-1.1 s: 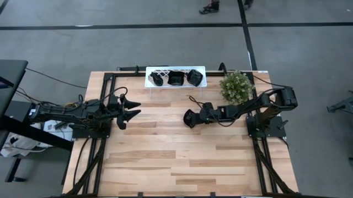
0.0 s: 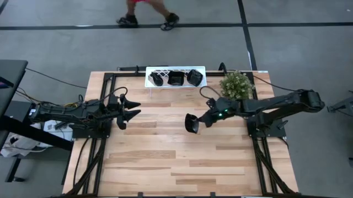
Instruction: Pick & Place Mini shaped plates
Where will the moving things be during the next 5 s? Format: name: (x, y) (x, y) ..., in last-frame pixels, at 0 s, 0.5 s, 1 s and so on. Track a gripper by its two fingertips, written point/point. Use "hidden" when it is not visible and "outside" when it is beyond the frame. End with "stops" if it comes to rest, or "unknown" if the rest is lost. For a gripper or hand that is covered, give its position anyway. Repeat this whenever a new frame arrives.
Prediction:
small round black dish: (192, 123) (193, 111) (195, 100) (195, 89) (193, 80) (193, 75) (193, 74) (193, 74) (192, 75) stops
robot's right gripper: (196, 121)/(196, 121) (204, 117)/(204, 117) (201, 101)/(201, 101) (202, 80)/(202, 80) (199, 71)/(199, 71) (203, 71)/(203, 71) (202, 71)/(202, 71) (201, 74)/(201, 74) stops

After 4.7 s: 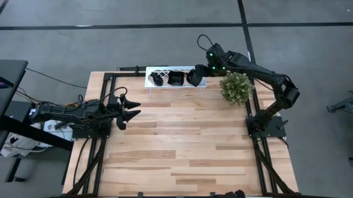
robot's left gripper: (141, 104)/(141, 111) (141, 104)/(141, 111) (141, 104)/(141, 111) (141, 104)/(141, 111) (141, 104)/(140, 111) (140, 104)/(140, 111) (137, 105)/(137, 111) (133, 104)/(133, 111) (135, 107)/(135, 113) (136, 108)/(136, 115) (137, 109)/(137, 115)
robot's right gripper: (199, 74)/(201, 74) (199, 75)/(201, 75) (199, 78)/(201, 78) (208, 72)/(209, 71) (229, 79)/(230, 77) (226, 91)/(227, 89) (231, 94)/(232, 93) (234, 97)/(235, 96) (226, 99)/(227, 98) (222, 100)/(223, 98) (222, 98)/(223, 97)

